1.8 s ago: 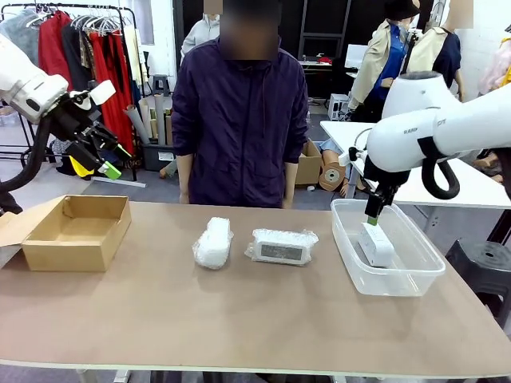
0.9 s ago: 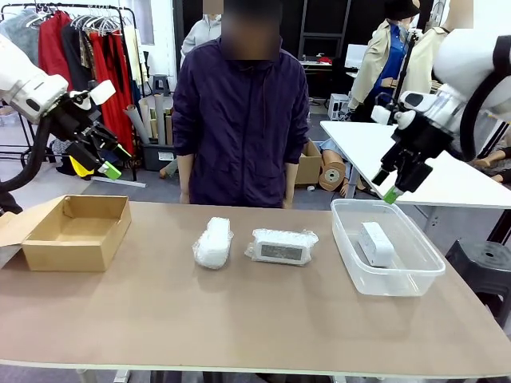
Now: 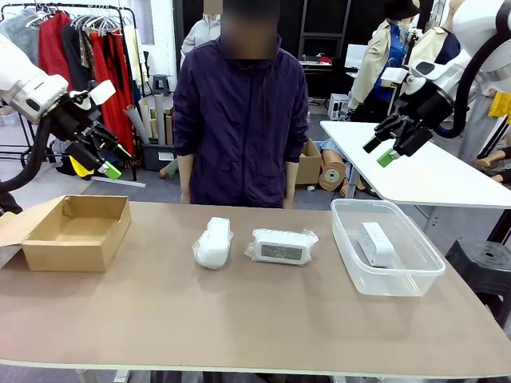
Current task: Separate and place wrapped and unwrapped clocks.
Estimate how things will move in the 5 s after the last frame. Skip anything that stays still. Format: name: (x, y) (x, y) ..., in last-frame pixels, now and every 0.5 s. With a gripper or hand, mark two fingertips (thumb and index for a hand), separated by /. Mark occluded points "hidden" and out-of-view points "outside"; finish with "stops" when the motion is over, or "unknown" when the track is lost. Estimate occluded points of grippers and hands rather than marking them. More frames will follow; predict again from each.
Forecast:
hand on the left: (190, 211)/(186, 220) (190, 211)/(186, 220) (189, 211)/(185, 220) (194, 197)/(190, 205) (201, 174)/(199, 179) (219, 175)/(212, 180) (228, 190)/(220, 203) (225, 184)/(217, 195) (225, 182)/(216, 193) (230, 182)/(220, 193) (233, 183)/(222, 193)
hand on the right: (283, 216)/(287, 225) (283, 216)/(286, 225) (283, 216)/(286, 224) (283, 215)/(286, 224) (283, 214)/(286, 223) (283, 214)/(285, 223) (284, 214)/(287, 223) (283, 213)/(287, 222) (288, 213)/(291, 223) (299, 214)/(302, 223) (304, 216)/(307, 225)

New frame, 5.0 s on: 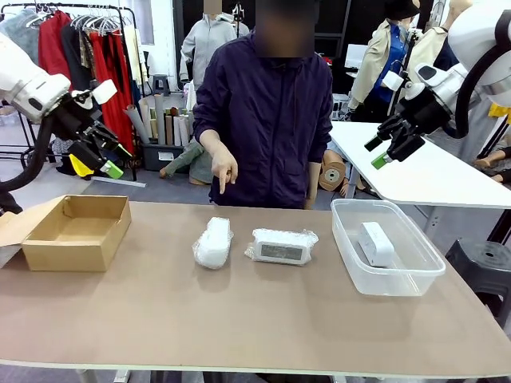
robot's left gripper: (121, 175)/(130, 159) (157, 175)/(146, 162) (177, 189)/(162, 177) (173, 188)/(156, 176) (187, 198)/(156, 187) (219, 209)/(187, 203) (230, 215)/(198, 209) (230, 215)/(198, 209) (233, 222)/(201, 216) (237, 231)/(206, 228) (233, 238)/(202, 236)

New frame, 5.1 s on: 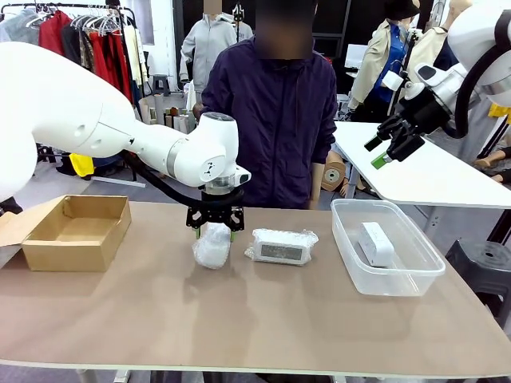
bubble-wrapped white clock: (213, 243) (213, 243) (211, 237) (214, 209) (217, 181) (220, 159) stops
robot's left gripper: (232, 240)/(201, 237) (228, 247)/(203, 244) (223, 241)/(205, 238) (230, 210)/(211, 208) (234, 173)/(214, 171) (234, 160)/(213, 158) stops

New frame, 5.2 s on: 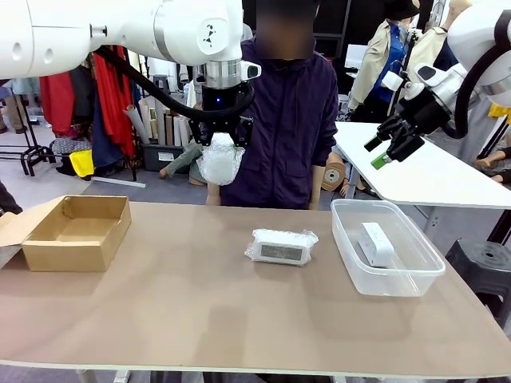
bubble-wrapped white clock: (220, 157) (213, 163) (172, 161) (128, 157) (95, 160) (84, 168) (77, 177) (68, 188) (55, 203) (58, 206) (62, 208)
hand on the left: (219, 212)/(214, 221) (217, 212)/(213, 221) (217, 212)/(212, 221) (216, 212)/(212, 221) (215, 212)/(210, 221) (210, 211)/(205, 221) (203, 211)/(198, 221) (198, 211)/(194, 221) (199, 210)/(195, 219) (198, 210)/(194, 220) (195, 211)/(190, 221)
hand on the right: (308, 218)/(311, 227) (306, 218)/(309, 227) (306, 217)/(309, 226) (306, 217)/(309, 226) (305, 217)/(308, 226) (299, 217)/(303, 226) (292, 216)/(295, 225) (287, 216)/(290, 225) stops
robot's left gripper: (235, 159)/(214, 158) (231, 166)/(210, 165) (189, 164)/(166, 163) (137, 157)/(115, 157) (107, 161)/(83, 160) (107, 162)/(84, 162) (104, 165)/(81, 165) (80, 190)/(58, 188) (67, 206)/(46, 203) (68, 208)/(47, 205) (75, 212)/(55, 206)

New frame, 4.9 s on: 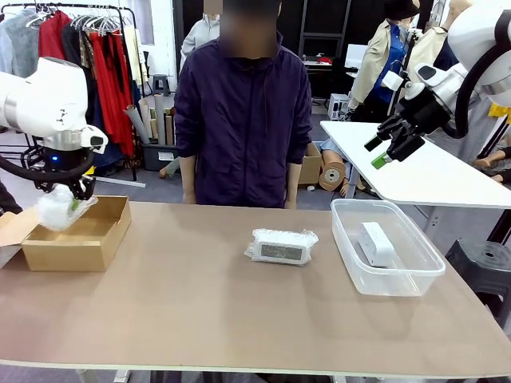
bubble-wrapped white clock: (62, 207) (63, 214) (63, 221) (64, 228) stops
robot's left gripper: (74, 210)/(54, 205) (77, 217)/(58, 212) (77, 226)/(58, 221) (74, 235)/(56, 231) (75, 238)/(55, 233) (85, 232)/(52, 226) (93, 216)/(62, 211) (94, 204)/(62, 199) (94, 204)/(62, 200) (91, 203)/(61, 198) (95, 172)/(73, 164)

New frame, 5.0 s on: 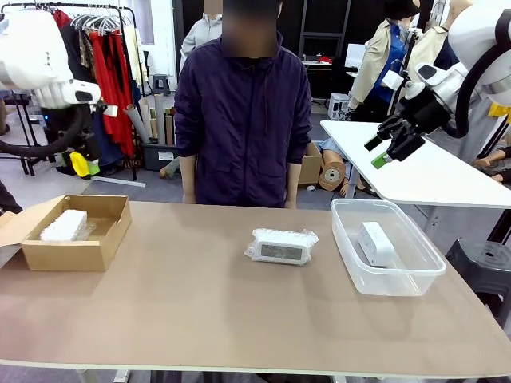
hand on the right: (285, 217)/(288, 226) (286, 217)/(289, 226) (286, 217)/(289, 226) (287, 217)/(290, 226) (288, 217)/(291, 226) (288, 217)/(292, 225) (286, 210)/(290, 218) (277, 185)/(280, 192) (266, 177)/(277, 197) (267, 179)/(279, 198) (269, 181)/(280, 199)
robot's left gripper: (95, 172)/(73, 164) (116, 152)/(113, 146) (114, 152)/(122, 144) (118, 152)/(127, 139) (125, 145)/(136, 128) (119, 149)/(132, 133) stops

